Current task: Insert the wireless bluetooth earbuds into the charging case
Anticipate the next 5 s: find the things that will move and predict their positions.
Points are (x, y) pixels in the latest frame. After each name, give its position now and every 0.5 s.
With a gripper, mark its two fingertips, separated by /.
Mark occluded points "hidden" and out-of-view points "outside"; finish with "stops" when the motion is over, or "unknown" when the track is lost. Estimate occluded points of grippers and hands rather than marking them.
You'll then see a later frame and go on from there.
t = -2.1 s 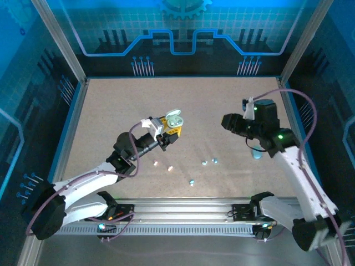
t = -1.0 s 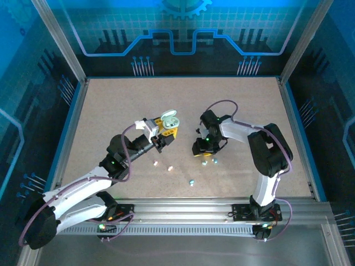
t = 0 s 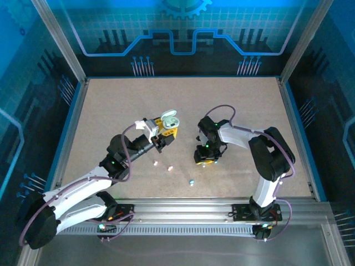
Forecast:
mint green charging case: (170, 120) (171, 120) (171, 121) (171, 120) (170, 120) (171, 121) (174, 123) (178, 127) (180, 127) stops
mint green earbud: (204, 165) (204, 165) (204, 164) (204, 164) (203, 162) (201, 153) (196, 134) (193, 128) (188, 128) stops
robot's left gripper: (171, 120)/(176, 127) (171, 120)/(177, 127) (171, 121)/(176, 127) (171, 120)/(176, 127) (171, 120)/(176, 127) (170, 120)/(176, 127) (174, 122)/(179, 129) (179, 126)/(183, 134) (181, 127)/(186, 135) stops
robot's right gripper: (198, 163)/(205, 162) (198, 162)/(204, 162) (197, 162)/(203, 161) (199, 163)/(204, 162) (201, 163)/(204, 162) (197, 145)/(199, 145) (193, 125)/(194, 126) (191, 123)/(191, 124) (186, 124)/(187, 125) stops

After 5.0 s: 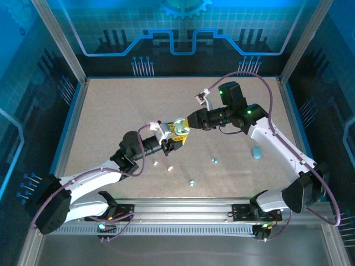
robot's right gripper: (184, 125)/(187, 125) (185, 125)/(188, 125) (185, 126)/(188, 126) (185, 125)/(187, 124) (186, 125)/(189, 125) (186, 126)/(189, 126) (191, 122)/(195, 121) (188, 107)/(197, 109) (181, 114)/(190, 116) (185, 125)/(191, 128) (184, 126)/(186, 129)

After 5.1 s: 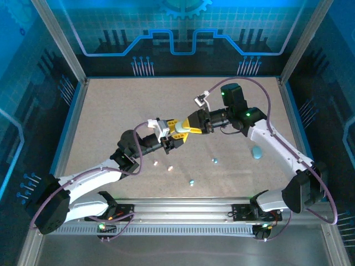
mint green charging case: (183, 127) (190, 121) (197, 116) (197, 118) (197, 121) stops
robot's left gripper: (183, 124)/(187, 132) (184, 124)/(188, 133) (179, 121)/(188, 135) (161, 116)/(178, 126) (150, 118)/(168, 124) (152, 119)/(170, 126) (151, 118)/(168, 124) (154, 118)/(170, 124) stops
robot's right gripper: (183, 126)/(186, 129) (185, 126)/(186, 128) (198, 115)/(200, 117) (200, 125)/(203, 128) (197, 120)/(200, 123) (196, 119)/(203, 125) (226, 112)/(237, 118) (254, 142)/(265, 152) (250, 145)/(260, 153) (248, 147)/(257, 152) (246, 149)/(254, 153)

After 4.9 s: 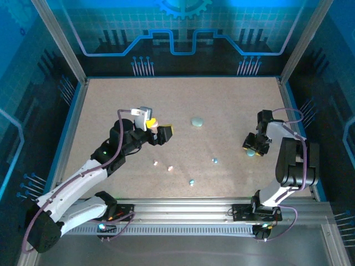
blue charging case: (251, 151) (249, 150) (238, 146) (213, 137) (198, 131) (197, 130) (195, 128) (194, 123) (194, 121) stops
robot's left gripper: (156, 120)/(172, 125) (156, 120)/(172, 126) (157, 121)/(172, 126) (173, 117)/(180, 121) (187, 121)/(192, 126) (192, 126)/(197, 130) (194, 126)/(196, 127) (192, 120)/(193, 120) stops
robot's right gripper: (246, 148)/(255, 153) (244, 150)/(252, 153) (233, 138)/(240, 139) (202, 135)/(207, 128) (195, 136)/(199, 128) (192, 134)/(196, 126) (192, 134)/(198, 123) (200, 131)/(207, 119) (196, 127)/(202, 117) stops

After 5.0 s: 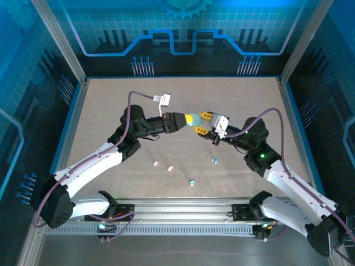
blue charging case: (194, 120) (192, 121) (190, 126) (188, 128) (188, 128) (188, 128) (188, 128) (187, 130) (187, 130) (185, 128) (182, 125)
robot's left gripper: (191, 118)/(193, 118) (180, 124)/(185, 136) (181, 123)/(186, 137) (185, 125)/(188, 136) (186, 125)/(189, 136) (187, 126)/(189, 136) (187, 128)/(189, 135) (187, 130)/(189, 138) (187, 132)/(189, 139) (185, 129)/(187, 136) (181, 126)/(184, 132)
robot's right gripper: (195, 125)/(199, 116) (195, 125)/(196, 118) (194, 129)/(194, 123) (192, 132)/(192, 125) (191, 132)/(191, 125) (191, 132)/(191, 125) (192, 133)/(192, 125) (193, 128)/(195, 117) (193, 122)/(196, 113) (208, 109)/(216, 102) (215, 144)/(222, 147)

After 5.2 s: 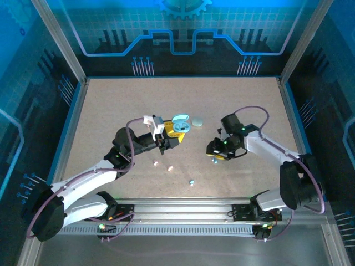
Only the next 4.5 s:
blue earbud: (215, 161) hidden (215, 161) (214, 159) (214, 158) (215, 158) (215, 158) (207, 148) (198, 141) (193, 137)
robot's right gripper: (209, 154)/(216, 156) (204, 162)/(213, 164) (207, 160)/(217, 162) (207, 157)/(216, 158) (208, 155)/(215, 155) (210, 156)/(216, 156) (211, 156)/(216, 156) (211, 155)/(214, 155) (193, 136)/(195, 137) (190, 133)/(191, 134)

